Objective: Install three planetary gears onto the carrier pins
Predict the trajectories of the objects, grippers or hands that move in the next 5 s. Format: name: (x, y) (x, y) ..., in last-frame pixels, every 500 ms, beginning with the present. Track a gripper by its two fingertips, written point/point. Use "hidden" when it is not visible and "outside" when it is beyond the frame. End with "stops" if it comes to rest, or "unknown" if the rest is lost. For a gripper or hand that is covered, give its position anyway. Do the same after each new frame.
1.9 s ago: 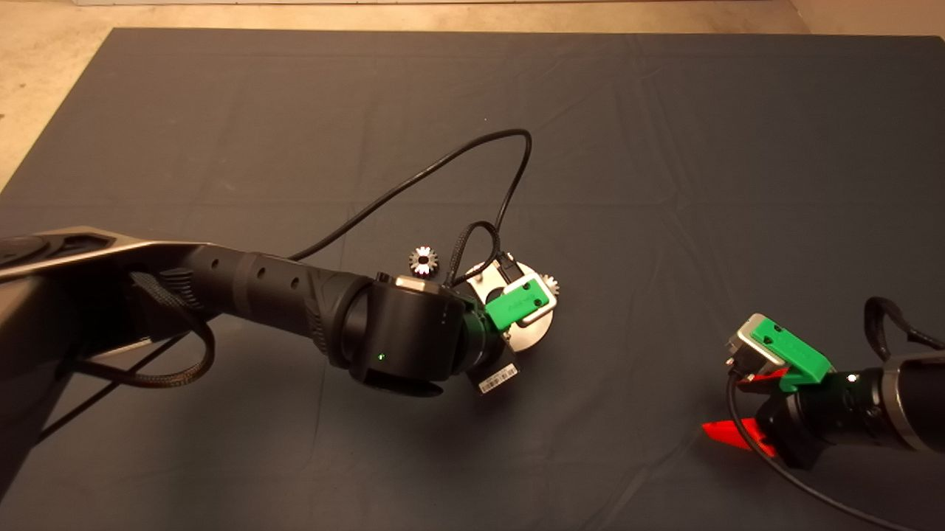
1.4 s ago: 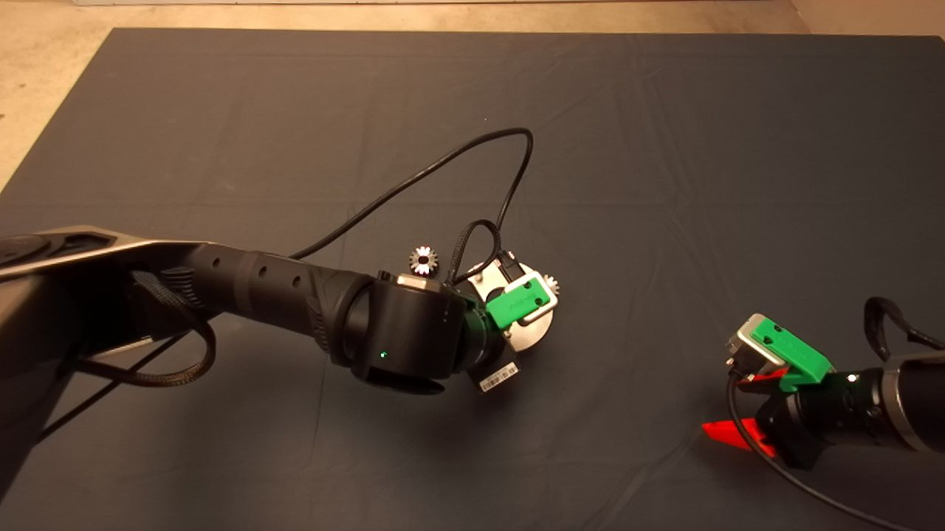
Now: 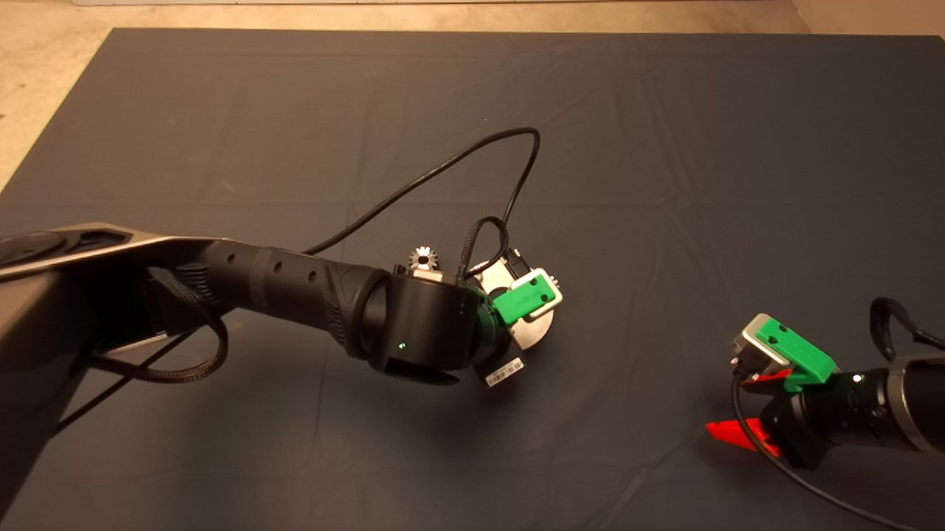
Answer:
left gripper: (498, 351)/(492, 322) (498, 351)/(492, 322) (498, 351)/(492, 321) (500, 355)/(491, 315) (502, 360)/(489, 305) (501, 345)/(487, 283) (467, 322)/(453, 258) (421, 297)/(408, 233) (413, 280)/(397, 218) (417, 283)/(399, 222) (424, 293)/(405, 233)

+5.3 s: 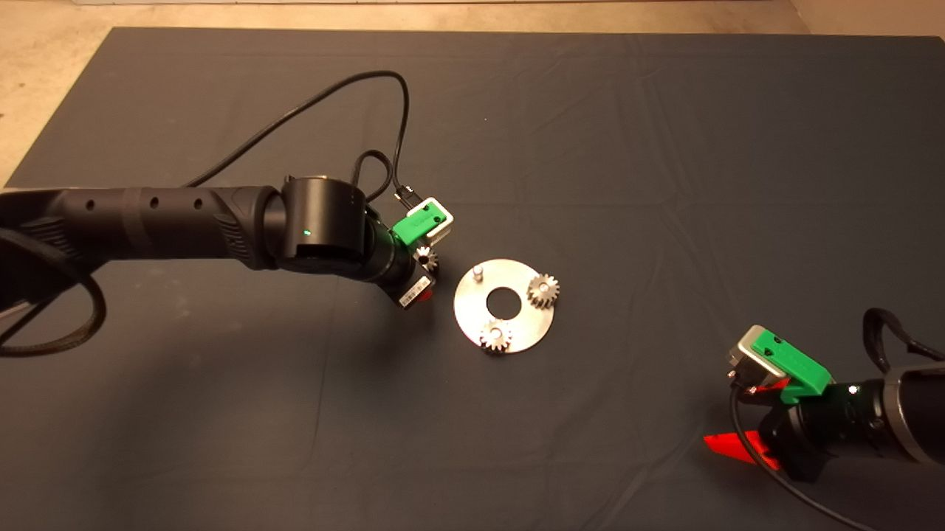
left gripper: (428, 299)/(409, 240) (439, 291)/(413, 234) (440, 288)/(414, 232) (439, 293)/(414, 237) (441, 294)/(415, 238) (444, 289)/(419, 240) (442, 284)/(421, 244) (437, 278)/(421, 248) stops

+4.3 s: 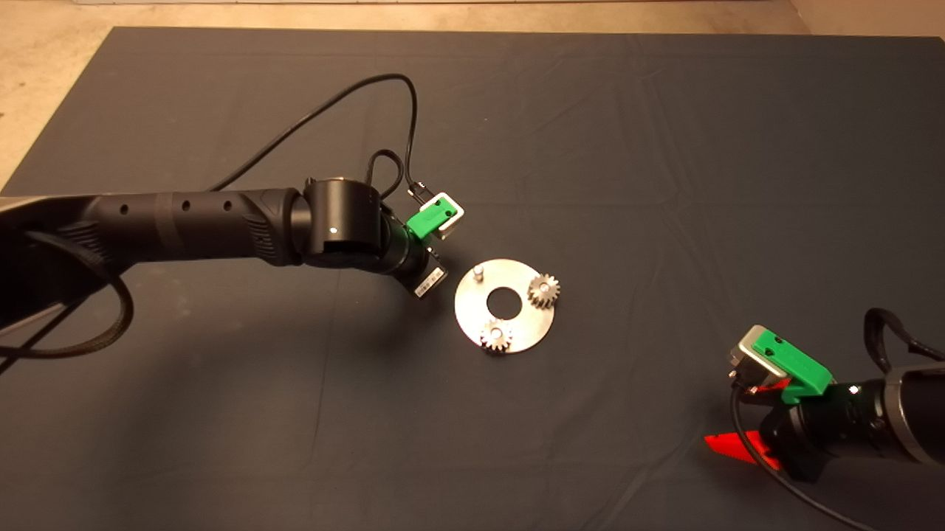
small silver gear: (424, 261) (424, 261) (424, 261) (427, 263) (434, 249) (468, 258) (470, 258) (472, 258) (475, 256) stops
left gripper: (436, 277)/(421, 249) (435, 277)/(420, 249) (434, 277)/(419, 249) (436, 279)/(422, 251) (442, 265)/(429, 236) (474, 274)/(464, 245) (476, 274)/(466, 245) (478, 273)/(468, 244) (481, 271)/(470, 242) stops

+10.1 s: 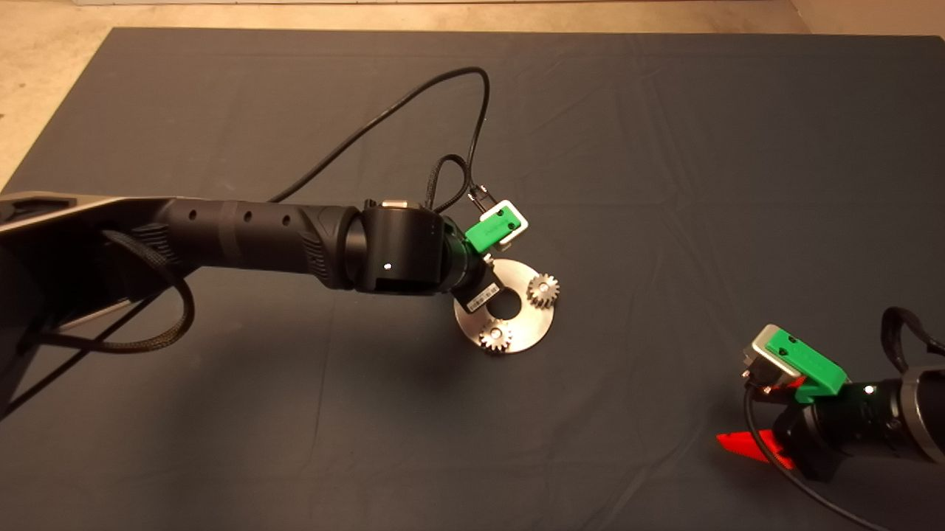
left gripper: (484, 286)/(474, 257) (484, 286)/(474, 257) (484, 287)/(474, 257) (485, 291)/(471, 251) (483, 298)/(465, 248) (477, 301)/(460, 245) (445, 307)/(431, 243) (403, 345)/(381, 270) (398, 412)/(369, 332) (417, 477)/(387, 394) (418, 472)/(388, 391)
right gripper: (715, 438)/(743, 388) (715, 438)/(743, 388) (715, 438)/(743, 388) (715, 438)/(743, 388) (715, 438)/(743, 388) (703, 431)/(730, 381) (673, 401)/(700, 346) (646, 397)/(673, 333) (622, 423)/(644, 354) (607, 453)/(623, 380) (614, 465)/(629, 391)

